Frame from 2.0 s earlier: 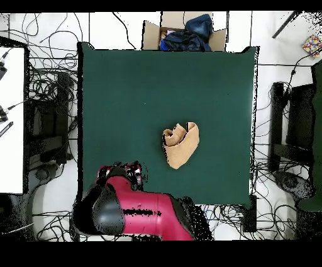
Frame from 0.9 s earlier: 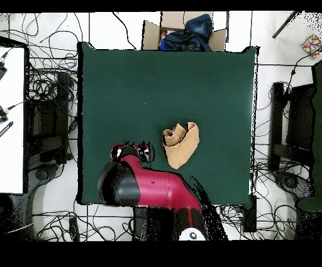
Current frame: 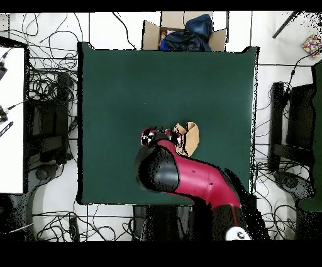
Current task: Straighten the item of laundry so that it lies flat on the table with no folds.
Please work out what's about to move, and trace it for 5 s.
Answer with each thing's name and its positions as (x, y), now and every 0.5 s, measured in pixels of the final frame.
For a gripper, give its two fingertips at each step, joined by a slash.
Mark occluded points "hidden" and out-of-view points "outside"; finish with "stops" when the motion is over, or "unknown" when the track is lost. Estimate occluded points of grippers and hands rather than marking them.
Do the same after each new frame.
tan towel: (181, 144) (181, 144) (181, 144) (181, 144) (181, 144) (181, 144) (181, 144) (179, 147) (177, 151) (176, 152) (179, 151)
gripper: (162, 127)/(173, 129) (188, 136)/(198, 138) (197, 141)/(207, 144) (173, 130)/(183, 131) (160, 117)/(170, 118) (173, 120)/(183, 123) (182, 126)/(191, 129) (172, 140)/(181, 143) (170, 145)/(178, 148) (173, 148)/(173, 148) (168, 155)/(168, 155)

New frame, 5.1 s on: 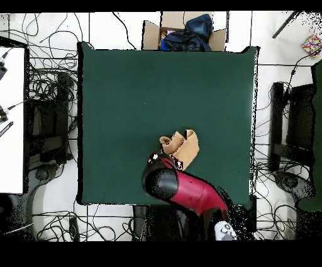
tan towel: (180, 151) (180, 151) (180, 151) (180, 151) (180, 152) (180, 151) (171, 157) (151, 169) (168, 156) (203, 147) (219, 147)
gripper: (163, 160)/(163, 160) (173, 151)/(173, 151) (197, 143)/(199, 144) (175, 149)/(184, 153) (171, 154)/(179, 157) (174, 153)/(176, 153) (166, 164)/(167, 164) (149, 178)/(149, 178) (184, 158)/(184, 158) (217, 154)/(217, 154) (227, 150)/(227, 150)

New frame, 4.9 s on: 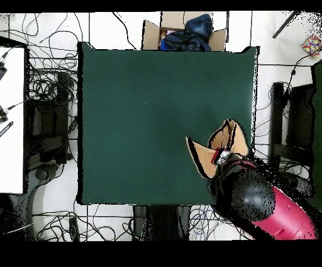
tan towel: (220, 150) (215, 138) (210, 130) (208, 116) (202, 104) (188, 103) (174, 110) (171, 119) (174, 125) stops
gripper: (226, 154)/(226, 154) (223, 144)/(223, 144) (214, 138)/(214, 138) (214, 125)/(214, 125) (211, 112)/(212, 112) (197, 109)/(197, 109) (174, 117)/(174, 117) (164, 127)/(167, 127) (167, 127)/(177, 131) (170, 127)/(180, 130) (160, 130)/(169, 135)

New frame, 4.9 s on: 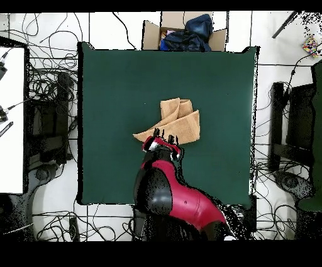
gripper: (160, 130)/(169, 135) (168, 128)/(176, 134) (172, 125)/(180, 131) (179, 127)/(186, 133) (190, 137)/(196, 143) (188, 136)/(194, 142) (179, 129)/(185, 135) (173, 125)/(180, 131) (175, 127)/(181, 133) (175, 125)/(181, 130) (174, 120)/(181, 126)

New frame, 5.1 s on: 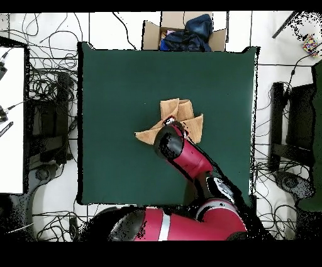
gripper: (174, 120)/(181, 126) (171, 122)/(177, 128) (171, 126)/(177, 132) (172, 131)/(179, 136) (171, 133)/(177, 139) (170, 136)/(176, 141) (169, 146)/(175, 152) (166, 154)/(173, 160) (166, 154)/(173, 160) (173, 152)/(179, 158) (185, 151)/(190, 158)

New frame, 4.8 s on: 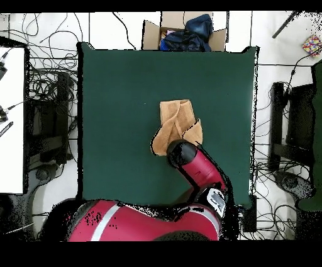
tan towel: (177, 129) (177, 130) (175, 132) (174, 133) (174, 133) (174, 133) (176, 137) (179, 140) stops
gripper: (184, 151)/(190, 157) (184, 151)/(190, 157) (177, 153)/(183, 160) (166, 161)/(173, 168) (169, 162)/(174, 169) (174, 157)/(178, 165) (168, 164)/(172, 172) (165, 172)/(169, 180) (167, 173)/(171, 181) (171, 167)/(176, 174) (179, 163)/(184, 171)

